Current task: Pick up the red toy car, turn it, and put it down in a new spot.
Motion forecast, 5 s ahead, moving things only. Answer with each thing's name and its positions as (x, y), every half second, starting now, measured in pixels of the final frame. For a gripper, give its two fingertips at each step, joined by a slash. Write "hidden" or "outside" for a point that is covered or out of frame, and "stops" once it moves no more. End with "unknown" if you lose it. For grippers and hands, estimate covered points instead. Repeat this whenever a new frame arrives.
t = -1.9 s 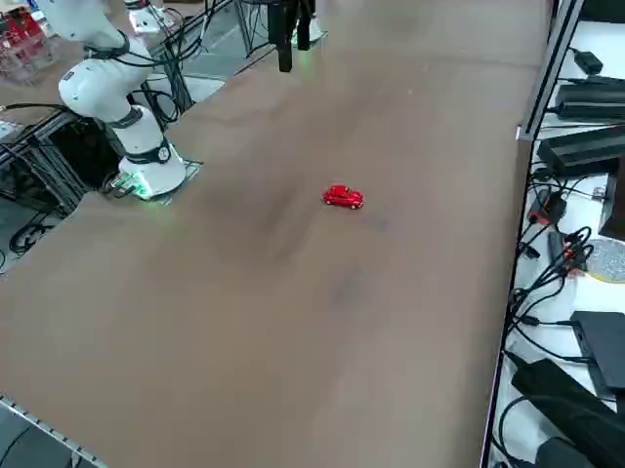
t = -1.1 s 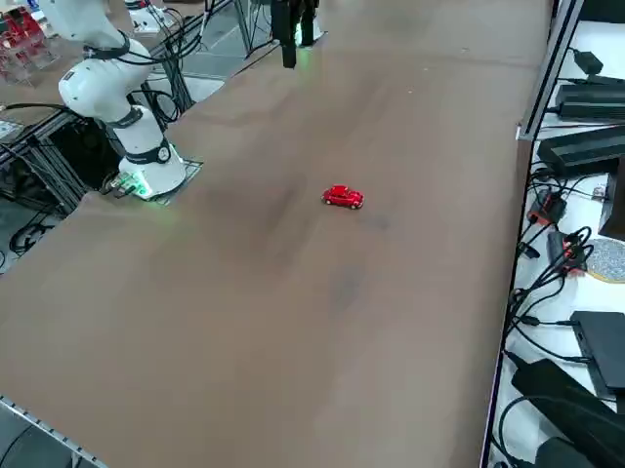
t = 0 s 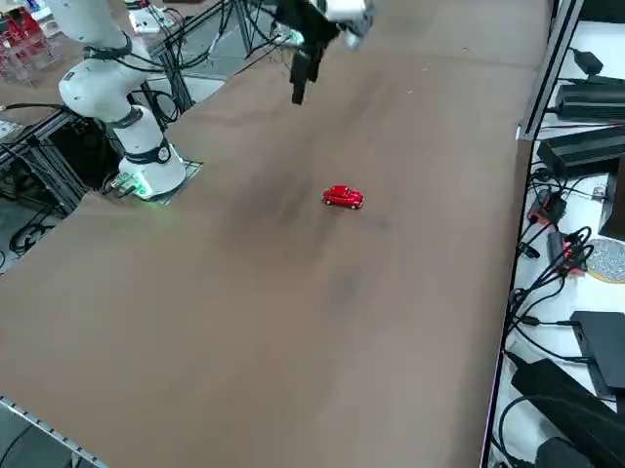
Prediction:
red toy car: (343, 197) (343, 197) (343, 197) (343, 197) (343, 197) (340, 197) (333, 175) (322, 183) (305, 223) (289, 262) (276, 306)
gripper: (297, 103)/(311, 80) (332, 154)/(343, 131) (340, 188)/(353, 166) (341, 201)/(353, 179) (337, 206)/(348, 185) (338, 203)/(344, 191) (334, 188)/(343, 177) (320, 156)/(334, 145) (297, 169)/(318, 163) (276, 232)/(299, 236) (273, 306)/(293, 316)

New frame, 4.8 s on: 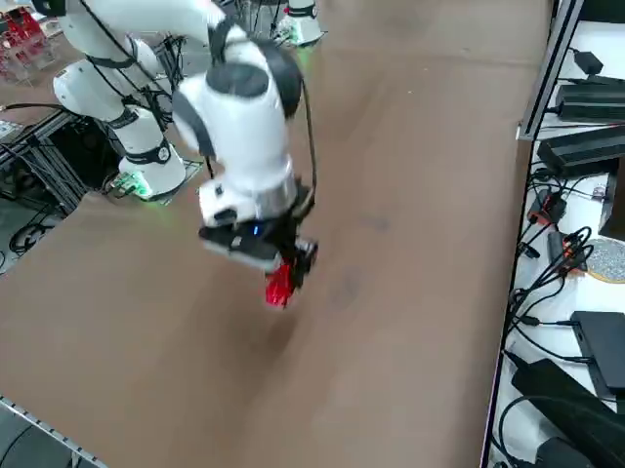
red toy car: (280, 282) (272, 331) (270, 359) (274, 366) (277, 372) (286, 375) (295, 377) stops
gripper: (275, 273)/(296, 281) (266, 330)/(286, 341) (263, 353)/(282, 364) (259, 358)/(278, 369) (270, 364)/(289, 375) (289, 371)/(309, 380) (281, 365)/(318, 382) (262, 323)/(307, 334) (251, 245)/(302, 236) (268, 178)/(313, 160) (276, 96)/(313, 75)

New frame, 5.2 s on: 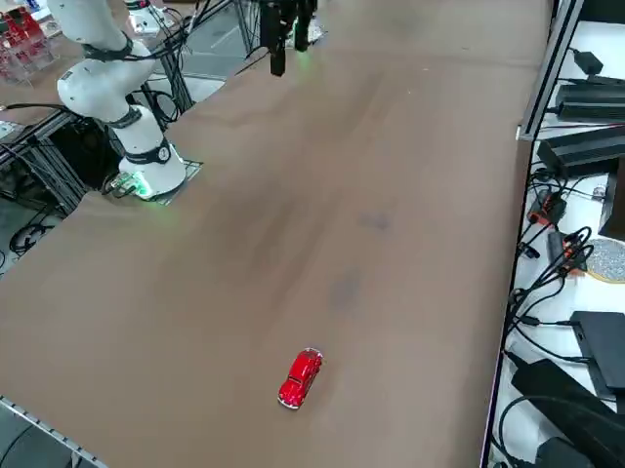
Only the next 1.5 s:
gripper: (278, 77)/(303, 53) (285, 79)/(302, 56) (272, 78)/(292, 57) (269, 77)/(289, 56)

